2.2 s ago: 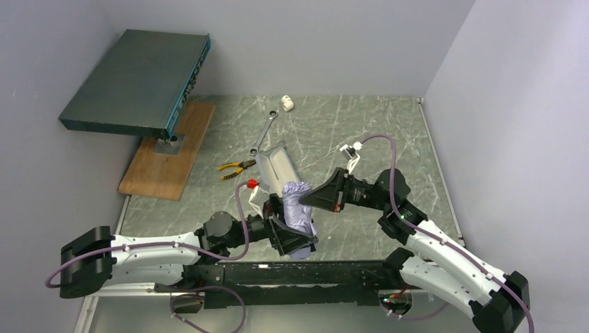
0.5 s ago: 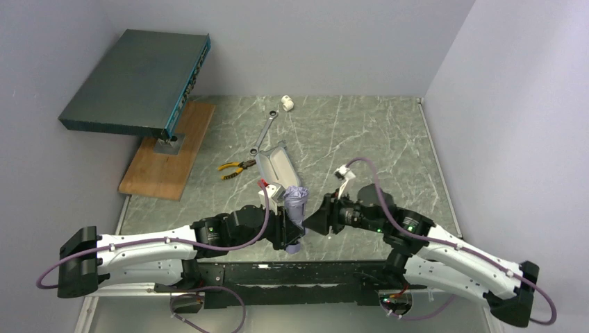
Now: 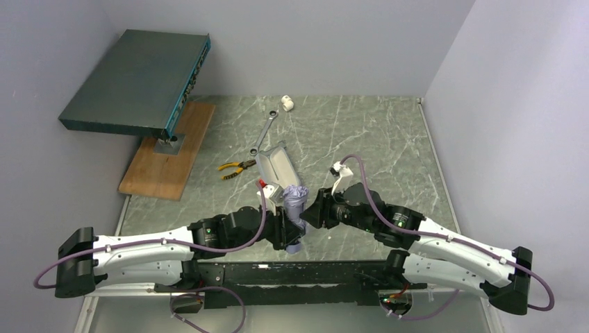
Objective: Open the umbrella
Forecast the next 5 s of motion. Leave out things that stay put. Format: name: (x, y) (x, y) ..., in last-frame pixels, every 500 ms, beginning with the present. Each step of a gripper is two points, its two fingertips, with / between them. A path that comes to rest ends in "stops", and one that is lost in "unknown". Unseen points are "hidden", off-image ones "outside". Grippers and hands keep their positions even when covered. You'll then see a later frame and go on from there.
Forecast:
lavender folding umbrella: (294, 218) (294, 223) (294, 224) (294, 224) (303, 226) (313, 229) (316, 239) (309, 227) (306, 217) stops
robot's left gripper: (298, 227)/(304, 230) (297, 231)/(303, 235) (297, 232)/(302, 235) (298, 231)/(303, 235) (306, 232)/(311, 236) (321, 245)/(326, 250) (313, 251)/(319, 256) (308, 239)/(315, 244) (306, 226)/(314, 230) stops
robot's right gripper: (301, 212)/(308, 210) (305, 210)/(306, 210) (310, 215)/(310, 215) (313, 213)/(313, 213) (320, 211)/(320, 211) (324, 167)/(324, 167) (340, 153)/(340, 153) (320, 205)/(330, 199) (318, 218)/(329, 207) (308, 213)/(317, 207) (321, 204)/(324, 203)

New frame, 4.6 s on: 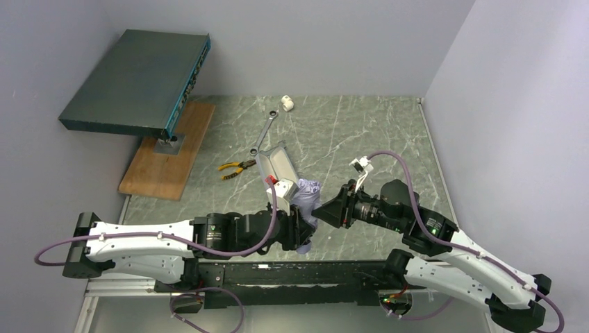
lavender folding umbrella: (306, 214) (302, 214) (300, 213) (308, 218) (318, 217) (328, 212) (336, 207) (335, 207) (333, 208) (335, 197) (338, 180)
robot's left gripper: (308, 225)/(315, 228) (305, 223)/(312, 227) (303, 224)/(310, 227) (313, 228)/(319, 233) (329, 236)/(333, 242) (297, 217)/(321, 231) (319, 227)/(346, 246) (321, 227)/(337, 237) (325, 231)/(339, 242) (334, 261)/(334, 261) (333, 229)/(356, 250)
robot's right gripper: (312, 209)/(315, 207) (322, 207)/(327, 206) (319, 205)/(339, 200) (323, 203)/(334, 192) (320, 199)/(321, 197) (335, 185)/(339, 186) (341, 180)/(346, 182) (340, 181)/(345, 183) (341, 184)/(346, 184) (337, 172)/(341, 171) (346, 159)/(351, 160)

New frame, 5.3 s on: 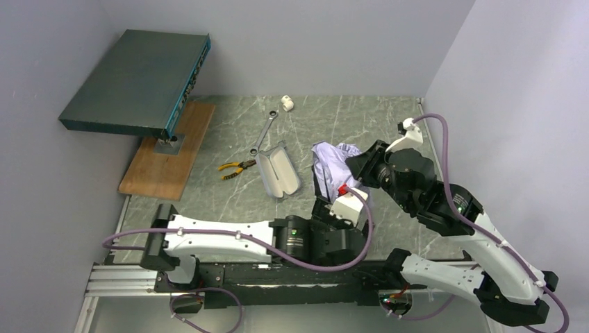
lavender folding umbrella: (339, 179) (345, 178) (338, 184) (334, 186) (339, 177) (339, 211) (346, 189) (344, 174) (347, 163) (335, 158) (337, 176)
robot's left gripper: (331, 220)/(362, 235) (318, 215)/(350, 230) (311, 209)/(338, 222) (319, 210)/(327, 214) (309, 225)/(318, 228) (305, 236)/(312, 239) (314, 215)/(319, 214) (318, 208)/(320, 206) (324, 206)/(325, 204) (308, 205)/(316, 203) (315, 204)/(335, 208)
robot's right gripper: (349, 158)/(355, 160) (354, 157)/(360, 158) (346, 163)/(352, 165) (344, 164)/(350, 166) (347, 140)/(352, 142) (328, 148)/(354, 154) (337, 158)/(354, 164) (332, 181)/(335, 185) (335, 165)/(337, 170) (329, 164)/(329, 164) (326, 190)/(326, 190)

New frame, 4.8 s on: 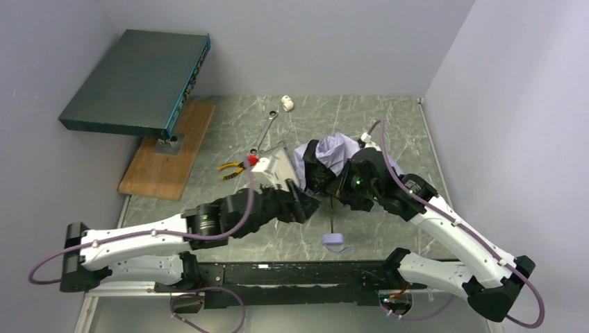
lavender folding umbrella: (338, 176) (335, 177) (339, 173) (350, 163) (357, 154) (355, 154) (350, 153) (345, 153) (338, 170) (346, 176) (353, 178)
robot's left gripper: (304, 198)/(323, 201) (322, 209)/(338, 212) (338, 207)/(338, 207) (334, 201)/(334, 201) (348, 195)/(348, 195) (350, 198)/(350, 198) (344, 196)/(344, 196) (345, 197)/(345, 197) (337, 209)/(340, 209) (337, 206)/(347, 207) (354, 208)/(357, 208)
robot's right gripper: (330, 187)/(330, 187) (330, 188)/(330, 188) (337, 189)/(337, 189) (363, 175)/(365, 176) (346, 174)/(348, 176) (343, 168)/(346, 169) (340, 168)/(343, 170) (334, 166)/(334, 166) (330, 180)/(332, 180) (338, 189)/(339, 189) (342, 189)/(343, 189)

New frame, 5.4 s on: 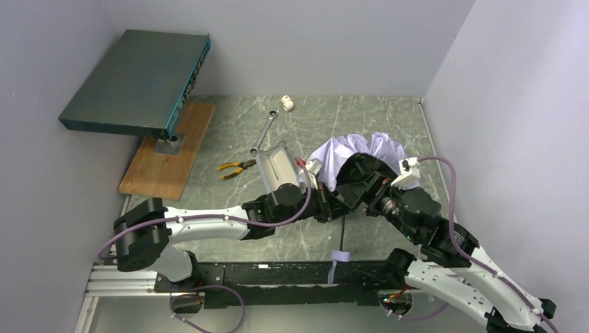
lavender folding umbrella: (358, 178) (363, 170) (364, 161) (357, 156) (350, 144) (347, 127) (366, 102) (376, 90) (379, 92) (385, 114) (388, 128)
robot's left gripper: (354, 210)/(354, 210) (356, 204)/(356, 204) (360, 199)/(360, 199) (359, 191)/(359, 191) (352, 184)/(352, 184) (356, 183)/(356, 183) (361, 197)/(361, 197) (358, 207)/(358, 207) (357, 213)/(357, 213) (352, 236)/(352, 236) (346, 229)/(347, 229)
robot's right gripper: (340, 184)/(357, 189) (350, 187)/(359, 189) (346, 180)/(349, 181) (352, 170)/(352, 170) (345, 162)/(345, 162) (351, 133)/(352, 133) (358, 106)/(361, 108) (361, 93)/(367, 98) (354, 93)/(359, 97) (345, 123)/(362, 127) (341, 158)/(356, 159)

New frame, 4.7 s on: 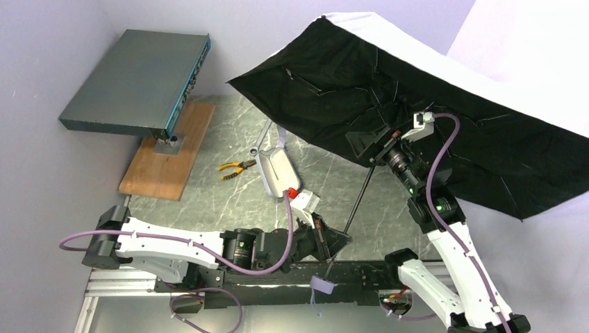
lavender folding umbrella: (391, 129) (383, 125) (373, 119) (363, 114) (351, 109) (338, 117) (354, 122) (360, 128) (352, 131) (338, 138) (335, 141)
robot's left gripper: (352, 238)/(352, 238) (335, 215)/(335, 215) (325, 213)/(325, 213) (324, 216)/(324, 216) (325, 217)/(325, 217) (336, 230)/(336, 230) (341, 236)/(341, 237) (346, 241)/(346, 241) (322, 220)/(342, 230) (311, 180)/(330, 186) (338, 182)/(348, 185)
robot's right gripper: (349, 132)/(367, 137) (334, 181)/(345, 177) (350, 169)/(362, 173) (345, 151)/(352, 155) (337, 152)/(337, 152) (323, 168)/(324, 168) (320, 183)/(324, 182) (318, 197)/(323, 196) (319, 206)/(324, 203) (316, 213)/(320, 209) (316, 216)/(319, 211)

